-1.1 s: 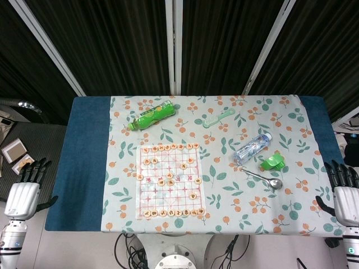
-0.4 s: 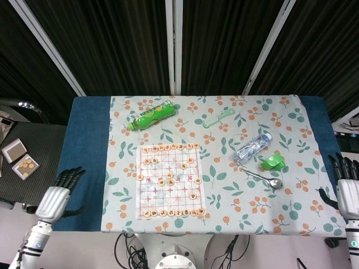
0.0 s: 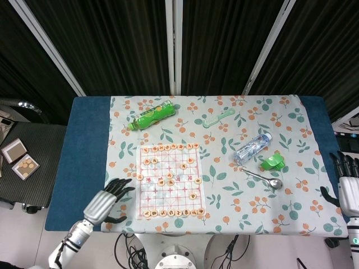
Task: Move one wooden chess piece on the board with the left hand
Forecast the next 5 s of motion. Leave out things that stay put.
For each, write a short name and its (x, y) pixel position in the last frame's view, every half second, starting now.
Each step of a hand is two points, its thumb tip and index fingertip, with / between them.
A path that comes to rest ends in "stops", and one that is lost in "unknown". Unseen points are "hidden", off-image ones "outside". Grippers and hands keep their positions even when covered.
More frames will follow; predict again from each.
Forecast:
round wooden chess piece: (147, 214) (147, 214) (147, 214) (147, 214) (147, 213) (148, 213) (147, 213) (145, 211) (142, 207) (145, 200) (150, 192)
left robot hand: (126, 217)/(135, 188) (138, 217)/(147, 193) (144, 220)/(152, 200) (146, 218)/(151, 204) (145, 218)/(150, 207) (146, 216)/(149, 208) (146, 217)/(149, 208) (144, 216)/(146, 207) (141, 211)/(143, 202) (143, 205)/(146, 196) (149, 196)/(151, 188)
right robot hand: (321, 187)/(330, 154) (319, 187)/(327, 153) (322, 187)/(330, 154) (324, 188)/(332, 154) (323, 189)/(331, 155) (322, 190)/(330, 156) (322, 190)/(329, 157) (322, 189)/(329, 156) (322, 189)/(330, 156) (325, 189)/(333, 156) (328, 189)/(338, 156)

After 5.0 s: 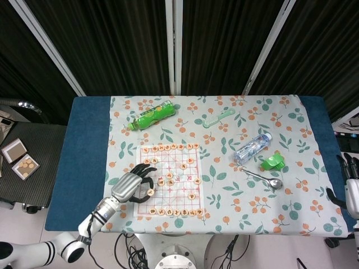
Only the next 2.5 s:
round wooden chess piece: (150, 192) (150, 198) (153, 198) stops
left robot hand: (149, 196)/(151, 188) (149, 202)/(152, 194) (151, 202)/(154, 193) (154, 202)/(156, 193) (153, 201)/(157, 192) (123, 191)/(132, 170)

